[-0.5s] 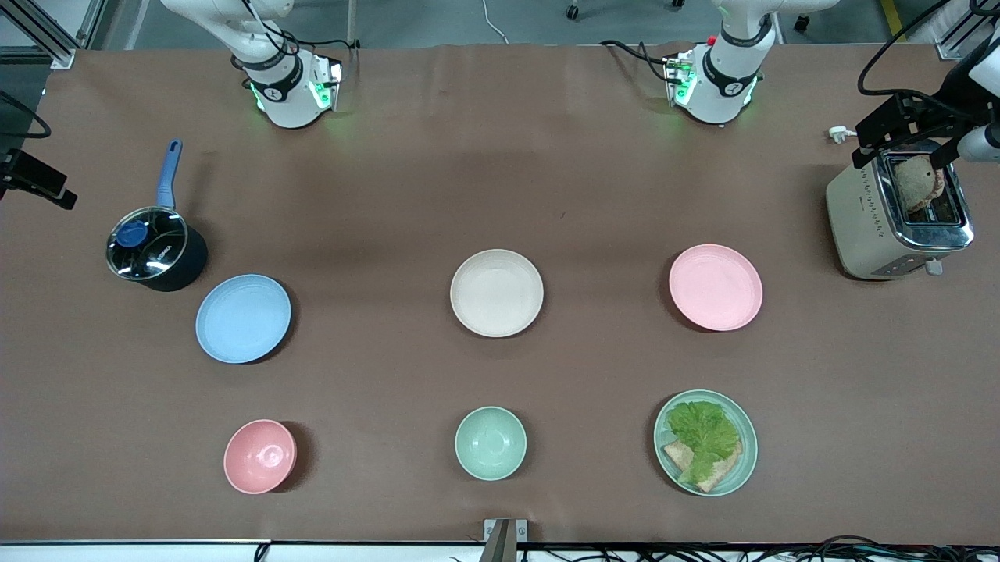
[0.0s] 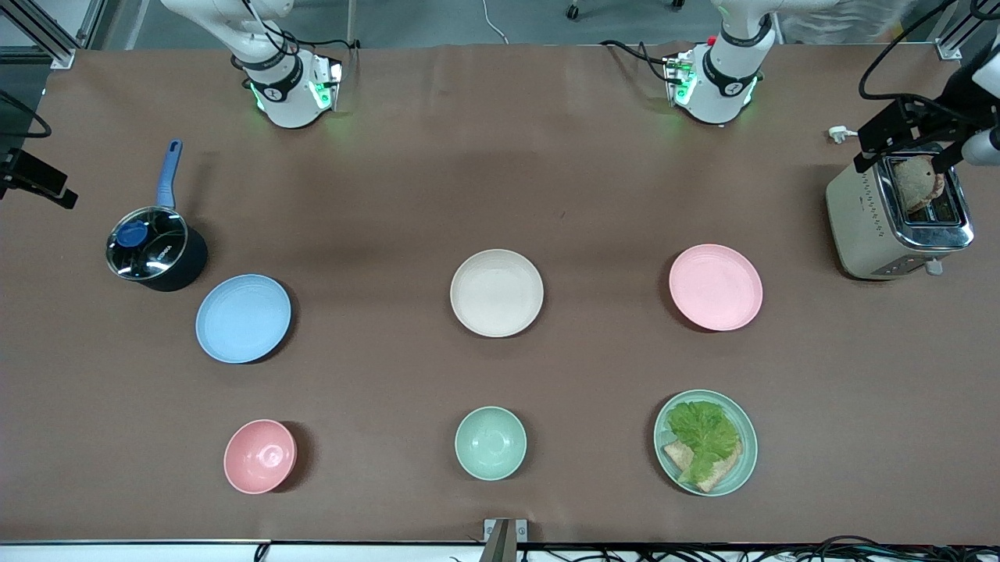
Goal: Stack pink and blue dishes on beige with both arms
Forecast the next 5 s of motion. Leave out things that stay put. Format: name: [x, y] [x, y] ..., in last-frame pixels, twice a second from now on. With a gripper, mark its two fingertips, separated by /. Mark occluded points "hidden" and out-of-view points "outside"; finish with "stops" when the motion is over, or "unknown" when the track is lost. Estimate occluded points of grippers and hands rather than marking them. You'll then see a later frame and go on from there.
pink plate: [716, 287] [716, 287] [716, 287] [716, 287] [716, 287] [709, 290] [673, 296] [604, 294] [535, 291] [497, 292] [497, 292]
blue plate: [244, 318] [244, 318] [244, 318] [244, 318] [244, 318] [244, 318] [255, 315] [288, 306] [321, 297] [373, 285] [436, 280]
robot's left gripper: [860, 167]/[931, 167] [868, 228]/[924, 224] [807, 269]/[849, 272] [750, 280]/[780, 292] [742, 293]/[761, 300] [757, 305]/[758, 305] [693, 303]/[695, 304] [575, 289]/[576, 290] [547, 287]/[549, 287] [534, 293]/[542, 294] [557, 285]/[594, 289]
robot's right gripper: [6, 194]/[72, 202] [1, 201]/[68, 206] [52, 278]/[96, 277] [140, 319]/[174, 313] [182, 326]/[210, 317] [201, 322]/[216, 318] [204, 323]/[207, 323] [157, 321]/[160, 321] [241, 306]/[244, 306] [325, 280]/[328, 280] [393, 278]/[395, 278]

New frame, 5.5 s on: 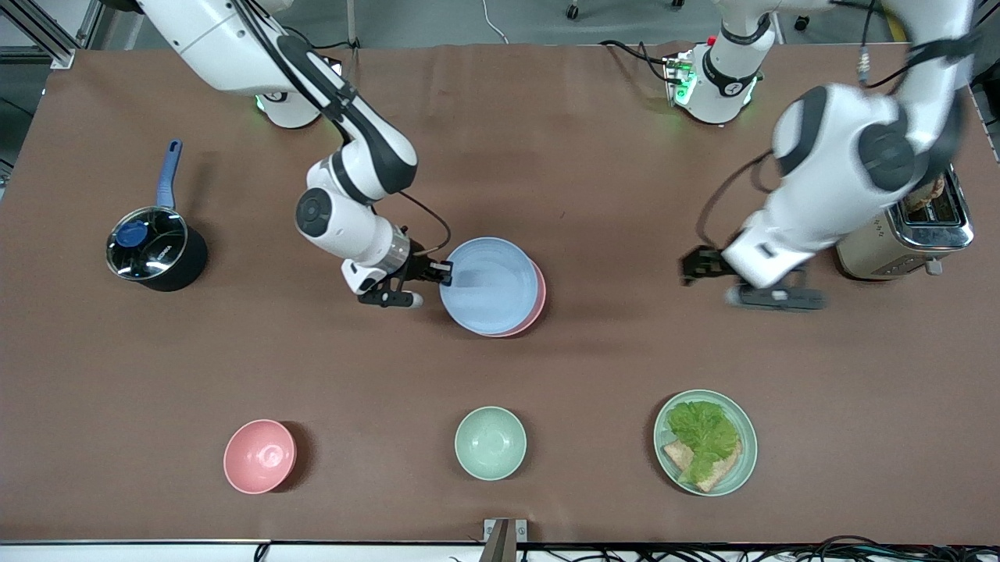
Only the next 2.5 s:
robot's left gripper: [685, 281]/[735, 285] [789, 254]/[853, 254] [861, 217]/[932, 212] [893, 188]/[964, 185] [897, 173]/[968, 170] [891, 171]/[962, 168]
robot's right gripper: [445, 281]/[448, 281] [456, 274]/[460, 275] [427, 289]/[452, 291] [279, 297]/[324, 303] [85, 255]/[138, 273] outside/[48, 208]

